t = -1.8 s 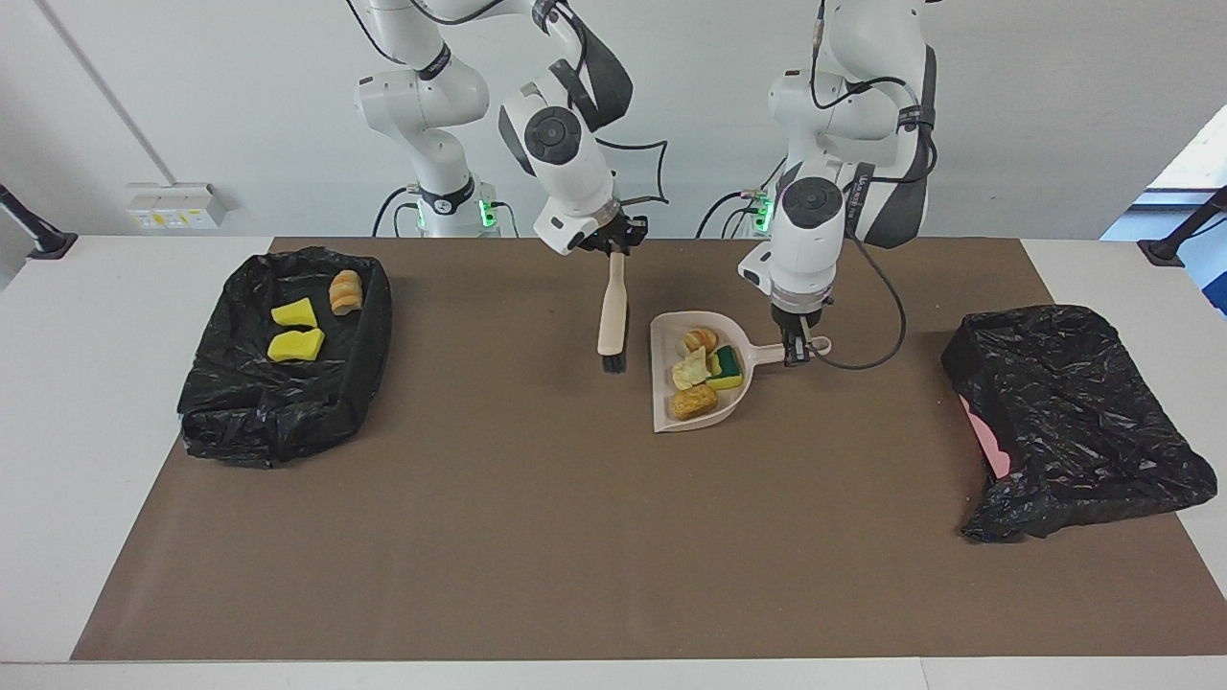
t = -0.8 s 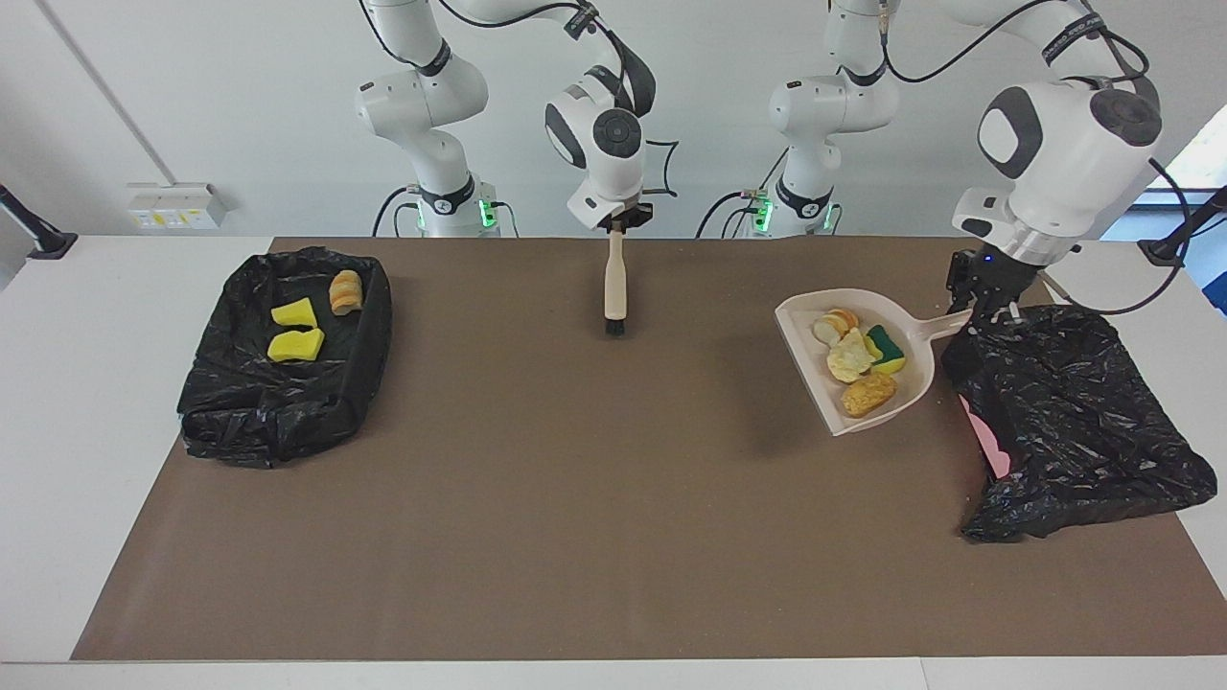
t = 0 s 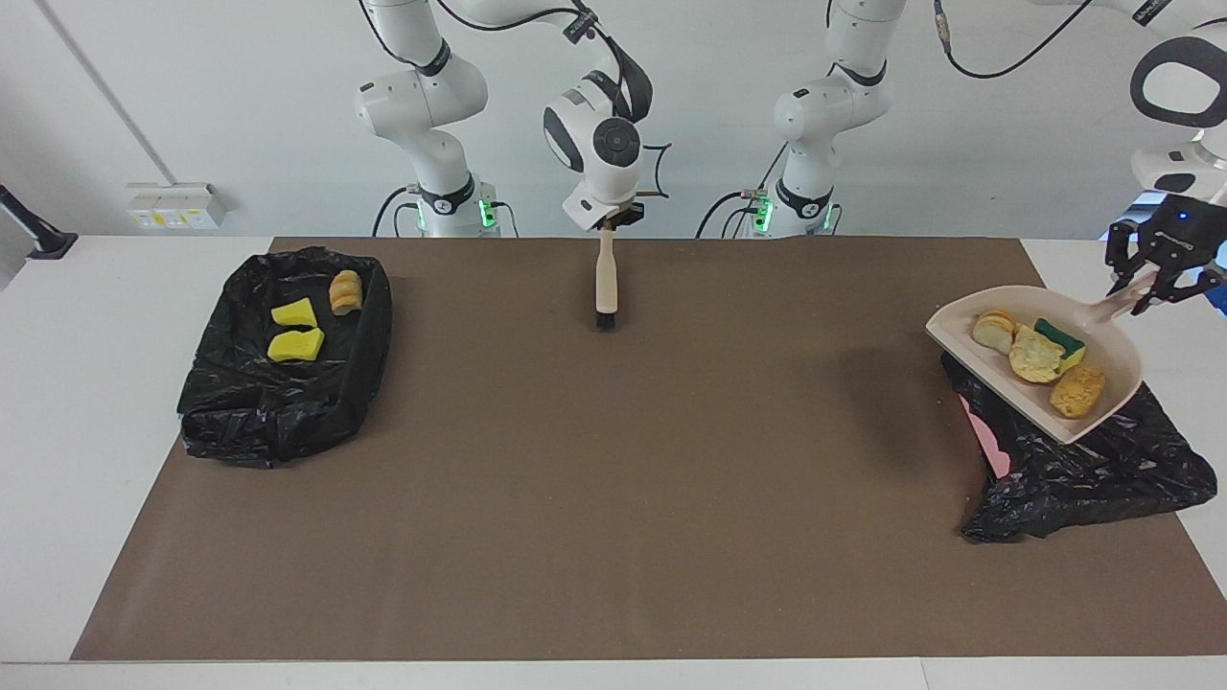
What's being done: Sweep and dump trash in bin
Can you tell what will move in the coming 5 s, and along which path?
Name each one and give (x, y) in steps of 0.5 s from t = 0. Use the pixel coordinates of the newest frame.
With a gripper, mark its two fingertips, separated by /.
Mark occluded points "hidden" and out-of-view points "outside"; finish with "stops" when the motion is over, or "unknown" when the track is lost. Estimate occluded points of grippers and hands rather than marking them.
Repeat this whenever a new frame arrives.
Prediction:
beige dustpan: (1041, 358) (1104, 367) (1141, 362) (1154, 361) (1157, 368) (1162, 351) (1135, 345) (1090, 347) (1030, 386) (977, 420) (873, 446)
yellow and green sponge: (1058, 343) (1125, 350) (1172, 343) (1173, 341) (1149, 362) (1067, 440) (1053, 437) (1053, 437) hidden hidden (1053, 437)
small bread roll: (995, 332) (1055, 339) (1098, 335) (1110, 330) (1104, 333) (1070, 335) (1019, 351) (1014, 353) hidden hidden (1014, 353)
pale yellow pastry: (1035, 357) (1099, 363) (1142, 358) (1136, 359) (1103, 369) (1008, 380) (1008, 380) (1008, 380) hidden hidden (1008, 380)
golden brown nugget: (1077, 389) (1146, 398) (1192, 392) (1181, 389) (1122, 403) (1039, 414) (1035, 414) (1035, 414) hidden hidden (1035, 414)
robot's left gripper: (1118, 297)/(1140, 310) (1187, 292)/(1212, 305) outside outside outside outside outside (1211, 268)/outside (1127, 295)/(1150, 310) (1040, 317)/(1065, 328) (891, 338)/(915, 346)
robot's right gripper: (600, 227)/(613, 228) (601, 231)/(614, 231) (604, 237)/(617, 238) (600, 240)/(639, 241) (553, 279)/(604, 284) (457, 308)/(514, 318) (311, 283)/(378, 289) (243, 213)/(314, 220) (232, 202)/(301, 208) (245, 206)/(316, 211) (251, 209)/(322, 213)

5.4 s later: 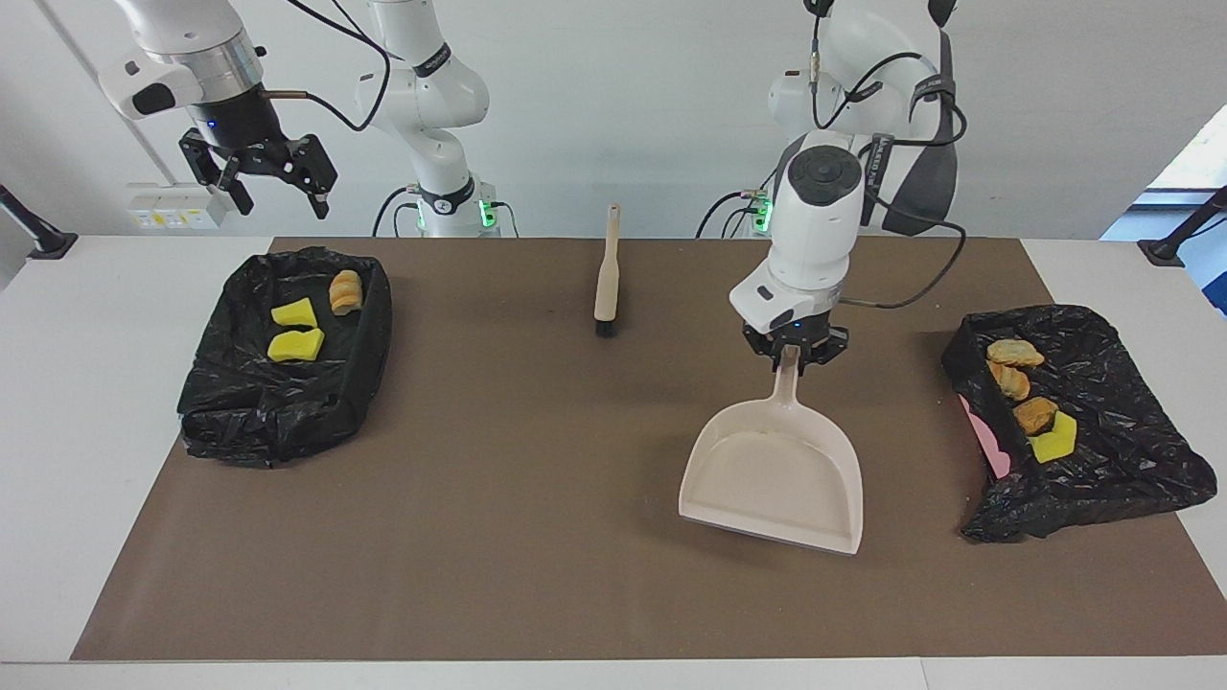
beige dustpan: (773, 470) (707, 477) (657, 488) (630, 486) stops
robot's left gripper: (779, 368)/(801, 371) (688, 385)/(708, 385) (645, 398)/(665, 399) (619, 403)/(638, 404) (601, 389)/(632, 388) (625, 390)/(681, 387) (762, 363)/(825, 363) (885, 316)/(954, 315) (950, 279)/(1022, 283) (971, 266)/(1044, 272) (955, 255)/(1026, 262)

